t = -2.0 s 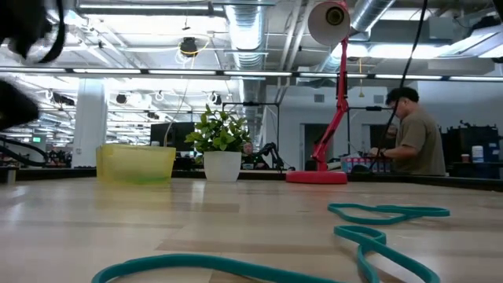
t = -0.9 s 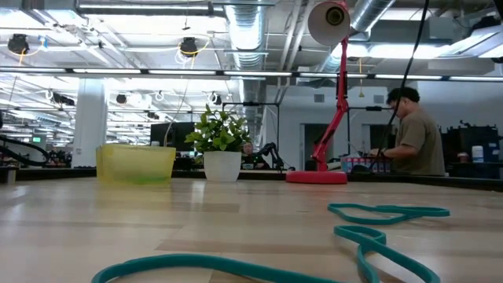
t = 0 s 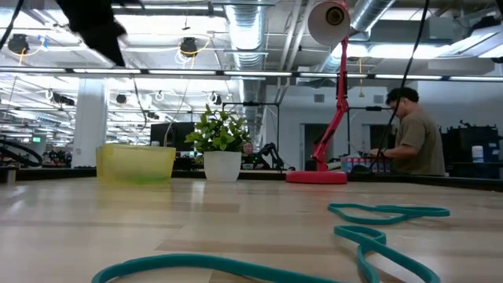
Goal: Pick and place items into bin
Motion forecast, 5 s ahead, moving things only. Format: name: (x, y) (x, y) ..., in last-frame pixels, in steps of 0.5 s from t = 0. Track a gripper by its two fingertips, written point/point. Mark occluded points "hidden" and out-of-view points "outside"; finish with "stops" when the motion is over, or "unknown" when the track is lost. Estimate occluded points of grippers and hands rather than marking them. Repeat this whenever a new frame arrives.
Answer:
thin dark rubber band: (140, 104) (140, 149) hidden hidden hidden hidden hidden hidden hidden hidden hidden
teal rubber band: (387, 213) (387, 213) (387, 213) (387, 213) (387, 213) (387, 213) (386, 213) (356, 206) (265, 144) (199, 75) (206, 90)
robot's left gripper: (122, 64)/(122, 64) (137, 119)/(137, 119) (140, 133)/(141, 135) (156, 109)/(158, 109) (133, 1)/outside (134, 49)/(132, 43) (134, 52)/(132, 46) (134, 52)/(132, 46) (147, 46)/(145, 41) (186, 52)/(185, 48) (200, 47)/(196, 41)
robot's right gripper: outside outside outside outside outside (361, 64)/(354, 74) (424, 212)/(411, 211) (393, 222)/(390, 221) (244, 92)/(244, 92) (202, 35)/(202, 36) (202, 37)/(202, 37)

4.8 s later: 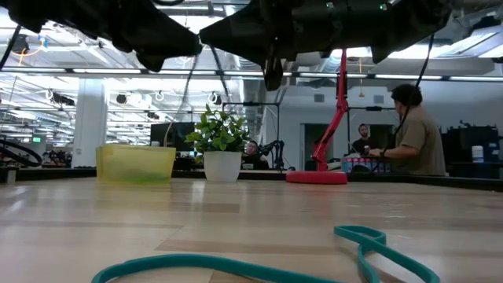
teal rubber band: (206, 88) (207, 93) (204, 91) (210, 88) (224, 88) (195, 116) (175, 152) hidden hidden hidden hidden
robot's left gripper: (200, 47)/(197, 41) (200, 47)/(196, 41) (196, 45)/(191, 37) (196, 44)/(191, 37) (196, 44)/(196, 44) (196, 76)/(196, 76) (151, 124)/(151, 124) (121, 133)/(121, 133) (125, 139)/(125, 139) (131, 140)/(136, 143) (146, 146)/(149, 148)
robot's right gripper: (202, 36)/(202, 36) (202, 38)/(203, 38) (205, 50)/(205, 51) (202, 33)/(202, 33) (202, 33)/(202, 33) (205, 54)/(207, 63) (208, 68)/(211, 77) (209, 71)/(212, 80) (209, 71)/(212, 80) (231, 115)/(233, 121) (288, 145)/(286, 154)

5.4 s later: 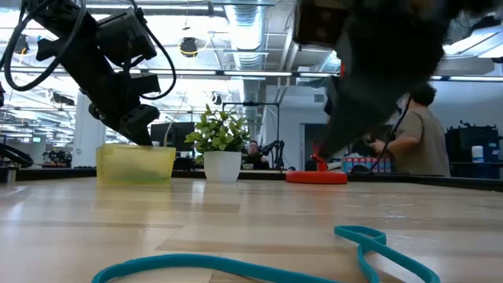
teal rubber band: (283, 261) (264, 259) (245, 257) (227, 256) (224, 256) (227, 256) (220, 183) (211, 90) (146, 126) hidden hidden
robot's left gripper: (146, 144)/(150, 147) (147, 144)/(151, 146) (147, 144)/(151, 146) (147, 144)/(151, 147) (146, 144)/(150, 147) (148, 143)/(152, 146) (174, 107)/(176, 109) (165, 5)/(167, 4) (130, 1)/outside (121, 14)/(123, 12) (99, 36)/(101, 34)
robot's right gripper: (331, 148)/(326, 156) (377, 188)/(360, 190) (354, 236)/(343, 230) (313, 221)/(305, 216) (303, 220)/(296, 216) (305, 262)/(300, 254) (258, 131)/(258, 131) (202, 52)/(202, 52) (153, 94)/(153, 94) (135, 101)/(141, 102) (247, 44)/(250, 46)

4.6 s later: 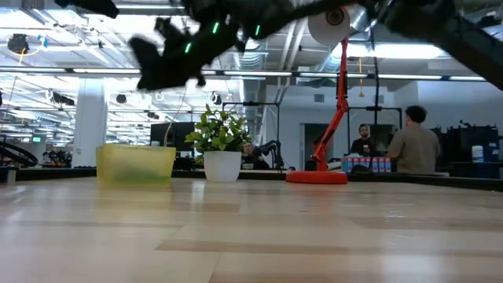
thin red rubber band: hidden hidden hidden hidden hidden hidden hidden hidden hidden (279, 85) (191, 98)
robot's left gripper: (118, 18)/(120, 16) (90, 42)/(93, 40) (109, 54)/(108, 47) (125, 42)/(123, 35) (127, 43)/(125, 35) (126, 44)/(124, 36) (125, 45)/(124, 38) (123, 51)/(122, 43) (121, 56)/(120, 49) (122, 62)/(122, 57) (127, 57)/(128, 52)
robot's right gripper: (137, 87)/(144, 89) (278, 35)/(281, 37) (360, 12)/(360, 18) outside outside outside outside outside outside (283, 71)/(284, 71) (188, 84)/(188, 84)

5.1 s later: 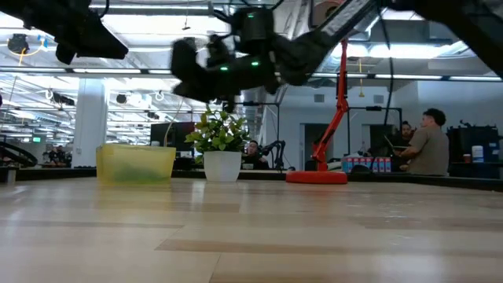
thin red rubber band: (173, 101) (129, 113) hidden hidden hidden hidden hidden hidden hidden hidden hidden
robot's left gripper: (125, 57)/(128, 53) (125, 60)/(127, 56) (121, 68)/(122, 64) (114, 56)/(114, 50) (125, 12)/(120, 2) outside outside (125, 26)/(123, 18) (122, 6)/outside (124, 20)/(119, 11) (123, 46)/(117, 38)
robot's right gripper: (174, 88)/(174, 88) (134, 108)/(137, 109) (136, 107)/(143, 110) outside outside (427, 3)/(424, 7) outside outside (430, 9)/(421, 16) (414, 47)/(408, 52) (409, 54)/(404, 58)

